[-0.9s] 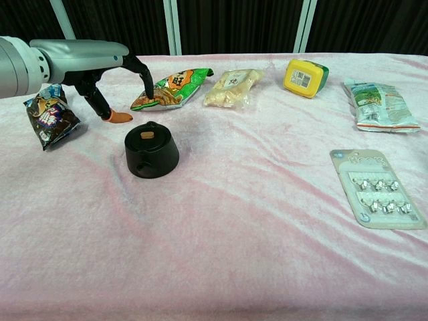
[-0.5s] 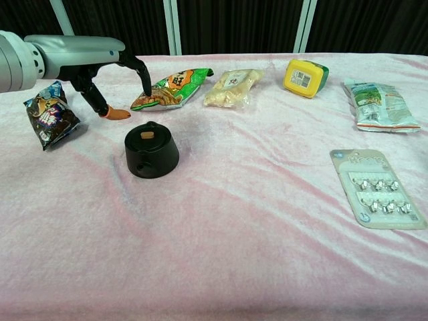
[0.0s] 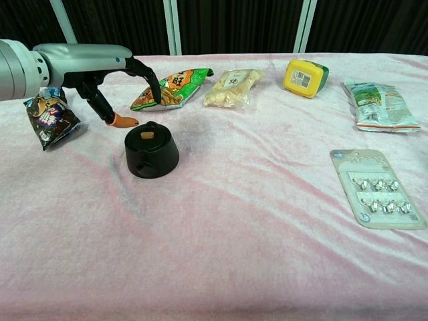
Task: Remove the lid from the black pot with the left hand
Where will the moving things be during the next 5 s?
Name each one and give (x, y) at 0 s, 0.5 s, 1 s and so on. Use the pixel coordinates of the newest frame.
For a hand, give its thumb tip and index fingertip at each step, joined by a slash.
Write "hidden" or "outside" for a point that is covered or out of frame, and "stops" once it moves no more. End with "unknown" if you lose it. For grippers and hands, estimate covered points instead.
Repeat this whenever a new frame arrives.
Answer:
black pot lid with wooden knob: (148, 138) (148, 138) (148, 138) (148, 138) (148, 137) (146, 135) (150, 114) (97, 112) (103, 118) (110, 130) (110, 134)
five-fingered robot hand: (138, 123)/(158, 102) (138, 132)/(154, 114) (142, 140)/(155, 126) (143, 140)/(152, 130) (146, 138)/(151, 131) (144, 136)/(147, 130) (148, 111)/(152, 104) (96, 109)/(100, 102) (102, 116)/(105, 111) (110, 125)/(114, 114) (97, 109)/(112, 72)

